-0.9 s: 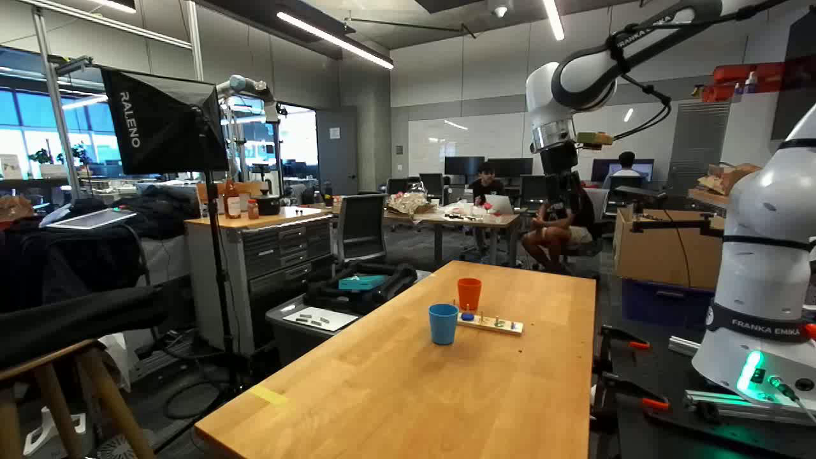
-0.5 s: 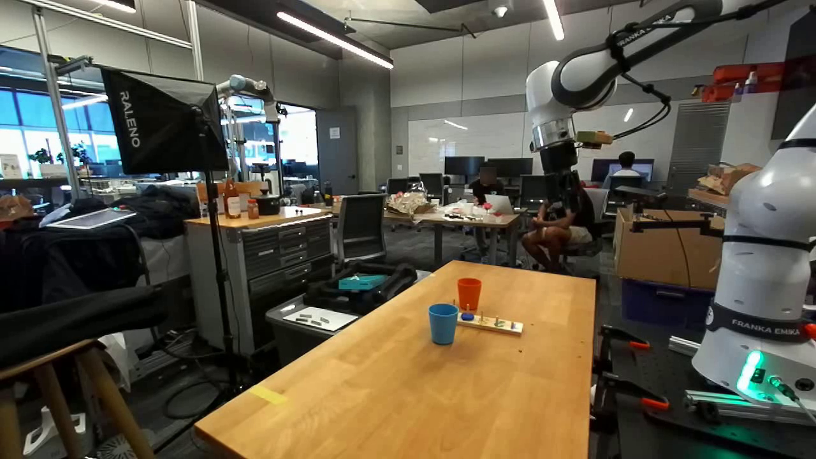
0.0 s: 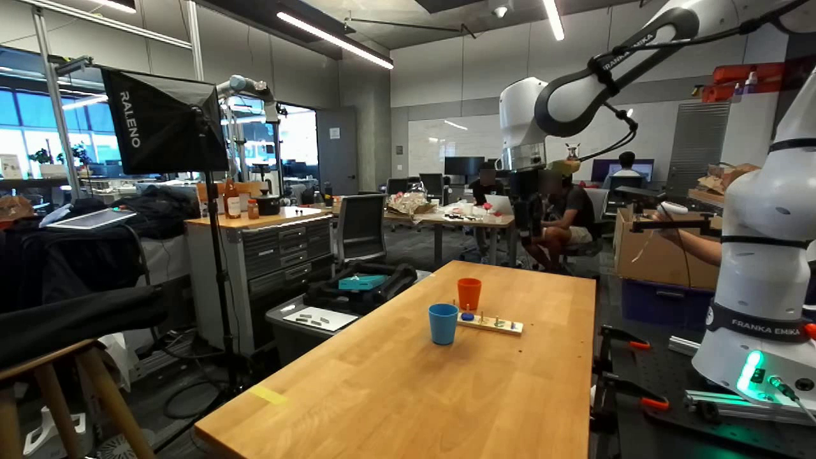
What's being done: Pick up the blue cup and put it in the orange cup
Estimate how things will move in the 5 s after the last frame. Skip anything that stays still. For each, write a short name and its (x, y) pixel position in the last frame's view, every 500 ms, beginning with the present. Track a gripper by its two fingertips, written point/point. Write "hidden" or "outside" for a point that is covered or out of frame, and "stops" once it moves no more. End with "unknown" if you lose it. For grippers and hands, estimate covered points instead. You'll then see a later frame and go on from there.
blue cup: (442, 324) (442, 324) (442, 324) (444, 324) (444, 324) (451, 300) (458, 277) (466, 255) (470, 262) (472, 267) (472, 268)
gripper: (539, 234)/(530, 244) (487, 276)/(479, 293) (457, 295)/(446, 314) (441, 313)/(430, 331) (435, 319)/(431, 326) (436, 314)/(435, 315) (432, 277)/(431, 277) (459, 256)/(458, 257) (465, 259)/(464, 260) (465, 270)/(464, 271) (465, 270)/(464, 270)

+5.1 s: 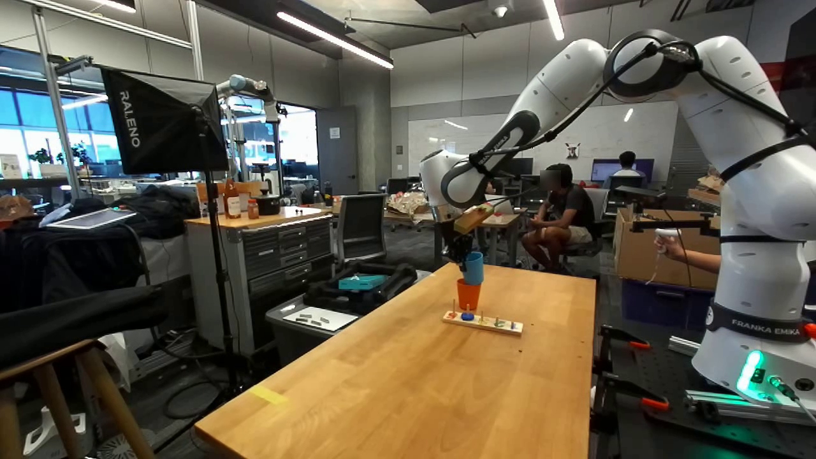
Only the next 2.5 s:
blue cup: (472, 268) (472, 269) (469, 288) stops
gripper: (465, 269)/(464, 270) (465, 269)/(464, 270) (463, 265)/(458, 270) (465, 256)/(449, 267) (461, 239)/(447, 250) (454, 222)/(444, 231)

